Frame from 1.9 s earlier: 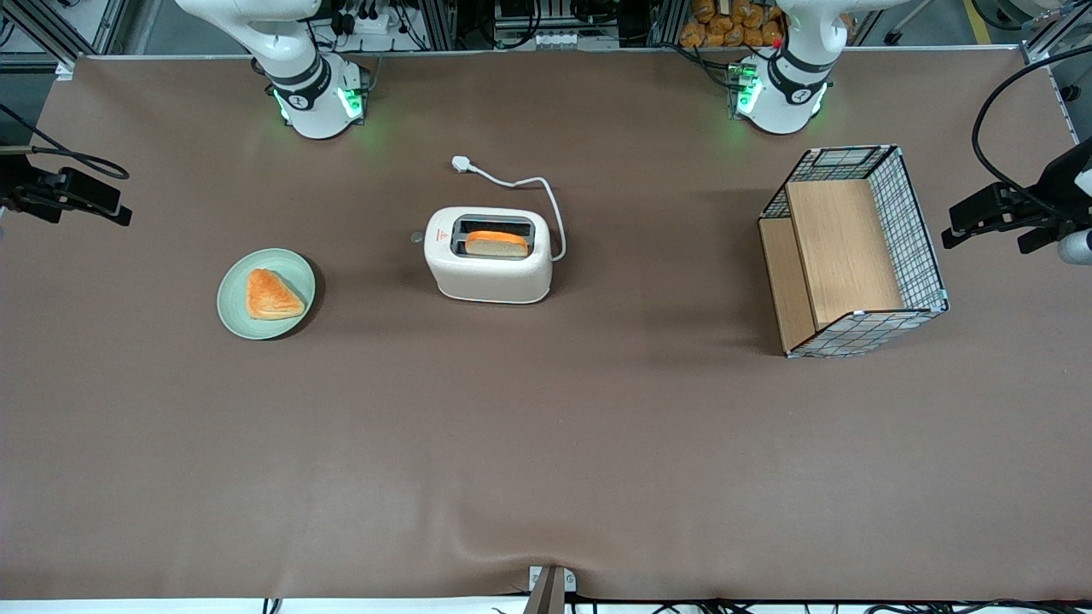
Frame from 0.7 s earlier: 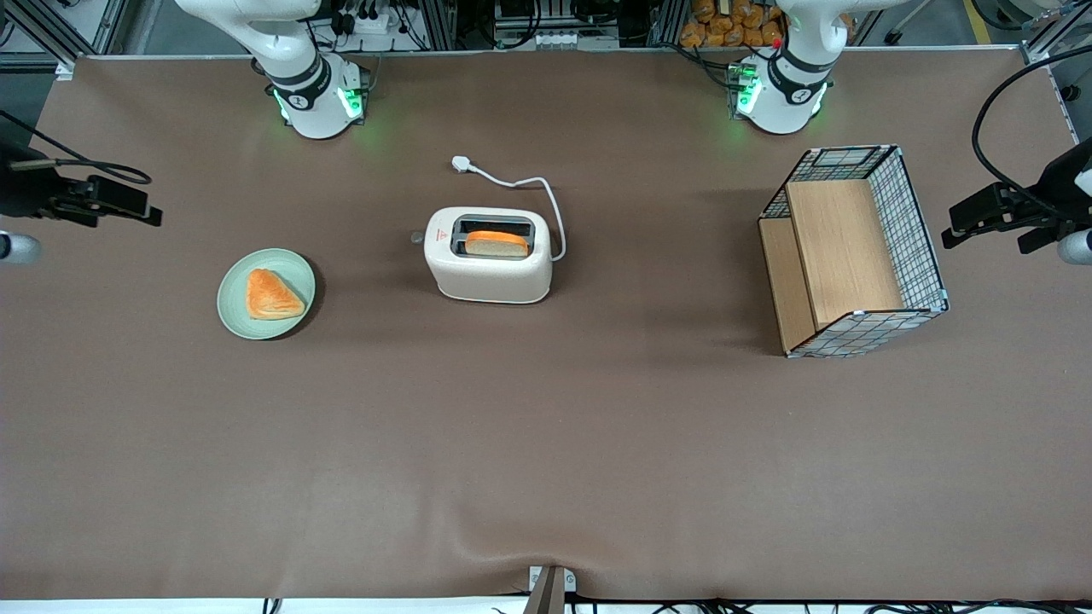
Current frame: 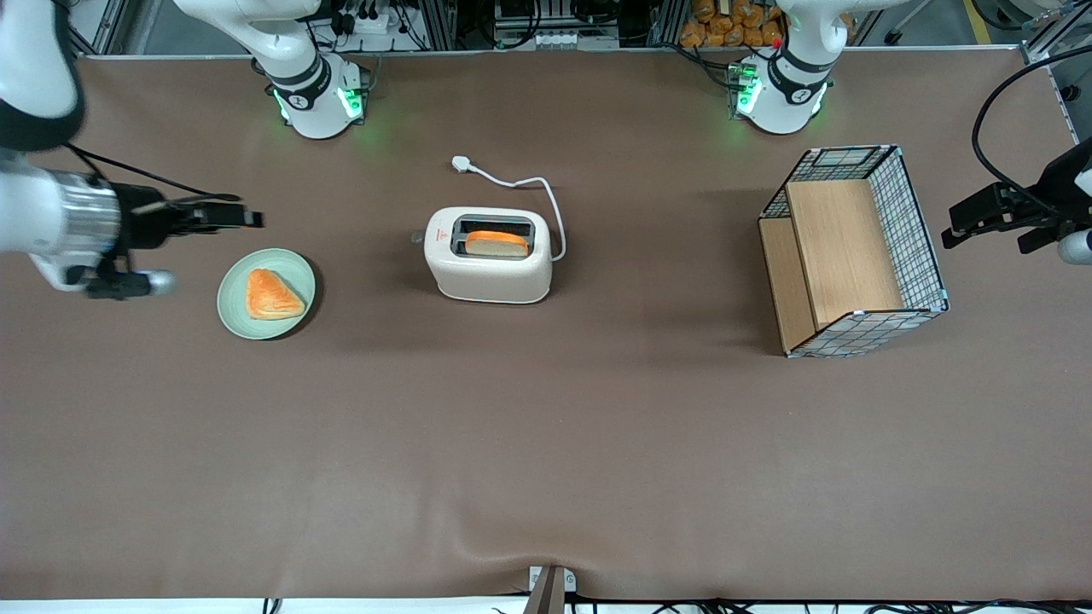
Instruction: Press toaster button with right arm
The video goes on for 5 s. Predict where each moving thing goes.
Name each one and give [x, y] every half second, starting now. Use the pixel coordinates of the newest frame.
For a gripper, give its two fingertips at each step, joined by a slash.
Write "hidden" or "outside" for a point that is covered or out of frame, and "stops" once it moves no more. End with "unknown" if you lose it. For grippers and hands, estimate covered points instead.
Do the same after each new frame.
gripper: [215, 226]/[259, 220] [314, 205]/[359, 192] [313, 202]/[357, 191] [351, 209]/[394, 200] [390, 198]/[408, 194] [410, 209]/[411, 209] [418, 223]/[418, 223] [425, 226]/[425, 226] [421, 229]/[421, 229] stops

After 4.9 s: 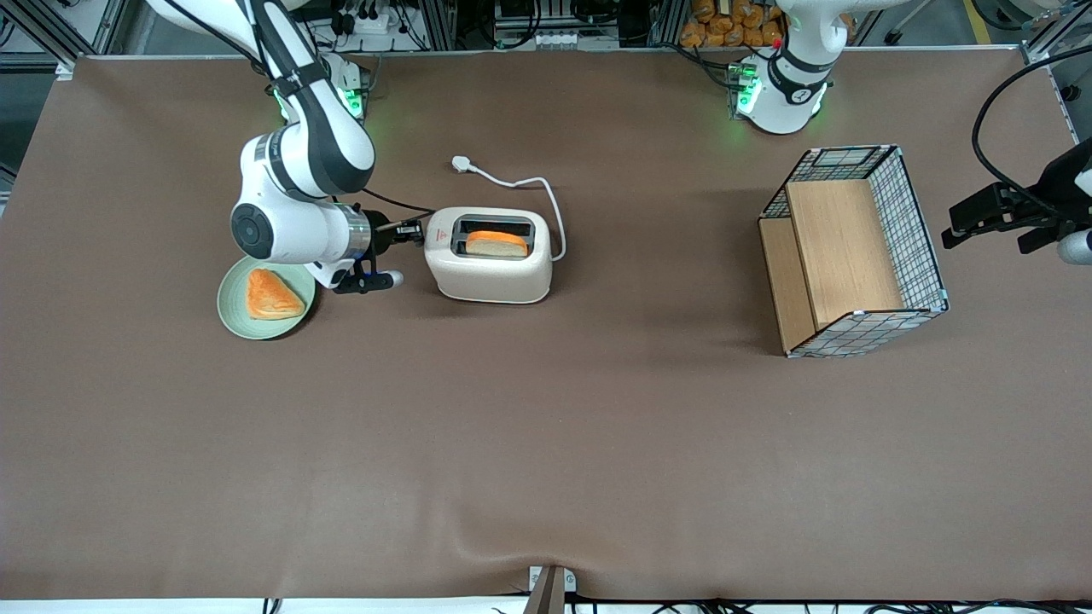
gripper: [421, 234]/[421, 234] [420, 237]/[421, 237] [422, 241]/[422, 241] [425, 245]/[425, 245] [424, 245]/[425, 245] [391, 249]/[392, 249] [302, 283]/[326, 281] [203, 322]/[247, 322] [129, 297]/[179, 299] [67, 292]/[123, 294] [50, 259]/[110, 261]

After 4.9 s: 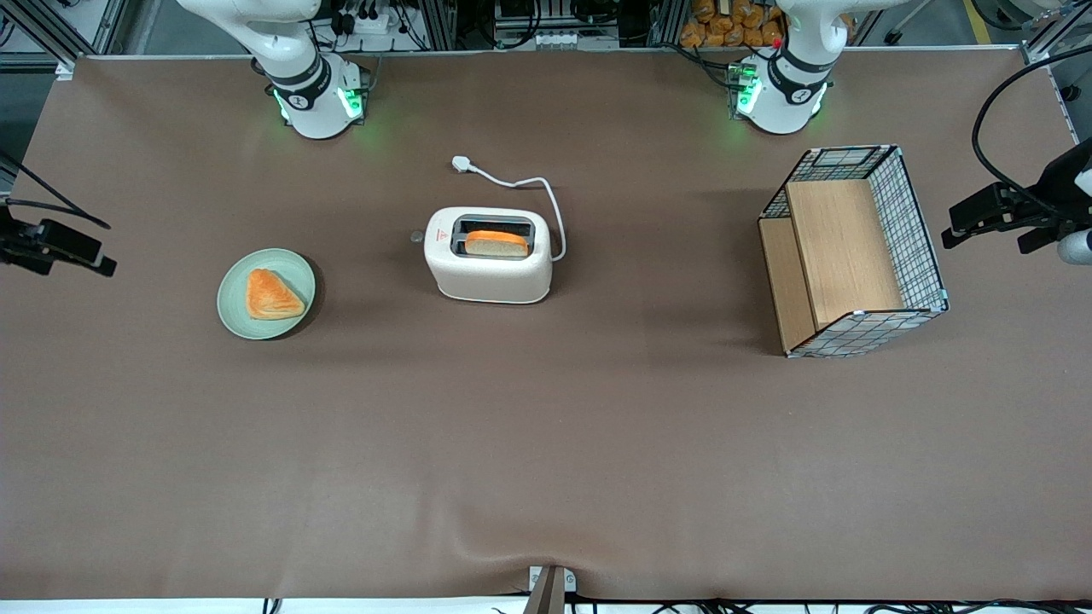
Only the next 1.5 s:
gripper: [53, 271]/[112, 273] [62, 230]/[122, 233] [54, 208]/[119, 211] [46, 208]/[111, 212]

